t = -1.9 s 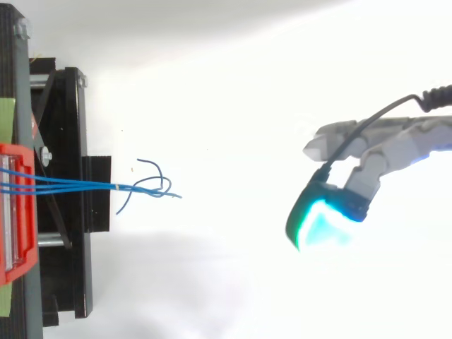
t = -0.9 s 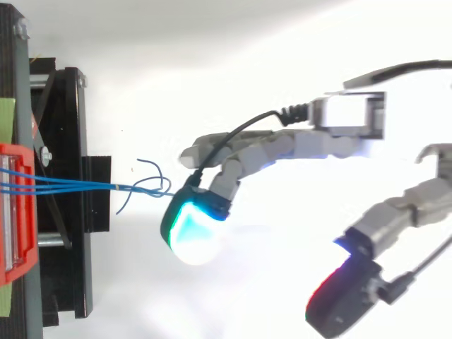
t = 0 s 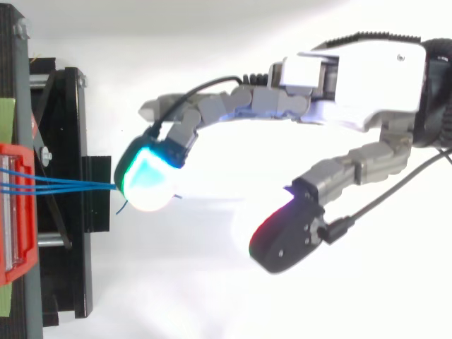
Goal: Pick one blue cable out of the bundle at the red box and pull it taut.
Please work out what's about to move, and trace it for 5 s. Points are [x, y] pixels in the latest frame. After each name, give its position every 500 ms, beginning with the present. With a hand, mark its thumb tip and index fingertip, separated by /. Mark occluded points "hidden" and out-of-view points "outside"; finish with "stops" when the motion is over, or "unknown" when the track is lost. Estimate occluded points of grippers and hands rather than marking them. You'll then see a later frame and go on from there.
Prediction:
blue cable: [99, 184] [99, 184] [99, 184] [99, 184] [99, 184] [100, 185] [108, 189] [115, 193] [118, 195] [124, 203] [136, 203]
blue cable: [99, 186] [99, 186] [99, 186] [99, 186] [99, 186] [100, 187] [108, 192] [115, 196] [118, 198] [124, 204] [134, 205]
blue cable: [92, 189] [92, 189] [92, 189] [92, 189] [92, 189] [94, 190] [102, 194] [110, 198] [112, 201] [118, 206] [130, 207]
robot hand: [247, 256]/[141, 206] [245, 138]/[150, 105] [214, 153]/[129, 123] [191, 192]/[110, 164] [180, 219]/[102, 193] [175, 222]/[102, 200] [162, 226]/[116, 210] [154, 231]/[128, 218] [163, 240]/[132, 221] [169, 246]/[136, 230] [178, 240]/[156, 231]

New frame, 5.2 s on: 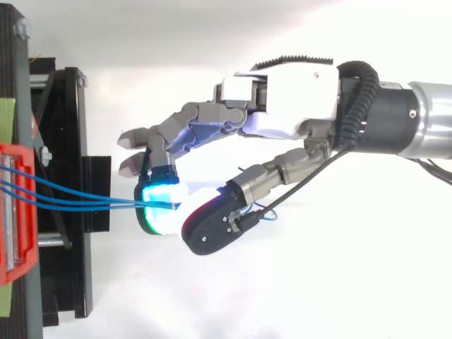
blue cable: [141, 203] [140, 206] [138, 209] [139, 208] [140, 209] [141, 212] stops
blue cable: [138, 205] [137, 207] [136, 210] [136, 210] [137, 211] [138, 213] [138, 215] [136, 215] [139, 215] [140, 218] [138, 221]
blue cable: [134, 207] [132, 211] [131, 215] [131, 218] [131, 221] [132, 224] [133, 227] [132, 224] [133, 225] [134, 230] [132, 232]
robot hand: [182, 238]/[164, 232] [192, 244]/[174, 230] [203, 250]/[184, 228] [187, 241]/[175, 228] [179, 243]/[169, 231] [177, 249]/[167, 235] [181, 257]/[166, 237] [179, 256]/[164, 238] [172, 249]/[163, 238] [177, 256]/[165, 239] [182, 260]/[162, 240]

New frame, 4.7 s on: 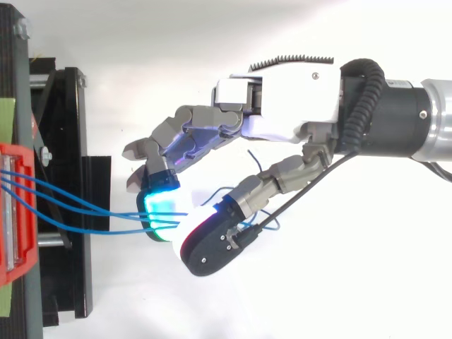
blue cable: [143, 214] [140, 216] [138, 217] [138, 217] [136, 218] [138, 220] [142, 220] [147, 215] [151, 210] [158, 202] [174, 190]
blue cable: [140, 219] [137, 222] [135, 224] [135, 225] [132, 228] [111, 249] [109, 251] [113, 245] [118, 237] [124, 220] [124, 209]
blue cable: [134, 231] [131, 233] [130, 233] [130, 235] [127, 240] [89, 241] [83, 244] [85, 245] [87, 246] [89, 244] [87, 242]
robot hand: [179, 258]/[165, 239] [184, 261]/[161, 241] [181, 256]/[158, 241] [177, 254]/[161, 241] [180, 259]/[162, 241] [189, 268]/[158, 242] [180, 260]/[157, 242] [182, 251]/[167, 237] [187, 242]/[179, 230] [200, 228]/[200, 218] [233, 208]/[235, 199]

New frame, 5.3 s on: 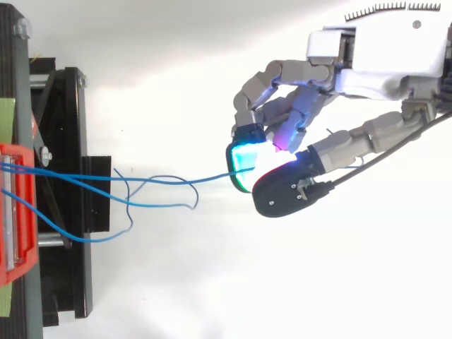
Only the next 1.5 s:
blue cable: [124, 202] [124, 204] [122, 211] [121, 215]
robot hand: [252, 196]/[256, 188] [252, 192]/[258, 184] [241, 194]/[242, 185] [238, 194]/[237, 186]

